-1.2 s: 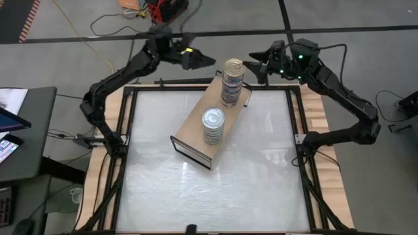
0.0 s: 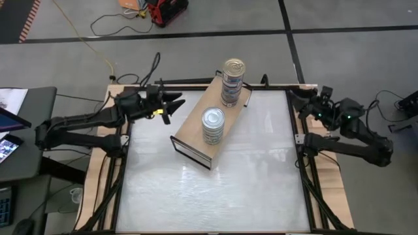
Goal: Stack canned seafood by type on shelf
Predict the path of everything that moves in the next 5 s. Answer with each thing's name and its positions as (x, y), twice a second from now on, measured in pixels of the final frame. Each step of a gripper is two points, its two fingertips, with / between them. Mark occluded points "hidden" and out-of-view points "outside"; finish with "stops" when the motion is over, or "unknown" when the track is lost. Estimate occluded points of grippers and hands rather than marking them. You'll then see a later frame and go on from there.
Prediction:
robot's left gripper: (182, 94)/(185, 100) (177, 108)/(179, 111) (174, 116)/(174, 117) (172, 121)/(172, 121) (171, 127)/(171, 127) (169, 126)/(169, 126) (169, 129)/(169, 129) (166, 133)/(166, 133) stops
robot's right gripper: (285, 92)/(289, 87) (284, 99)/(286, 95) (281, 104)/(283, 100) (270, 114)/(271, 110) (265, 120)/(266, 117) (266, 121)/(266, 119) (264, 124)/(265, 122) stops

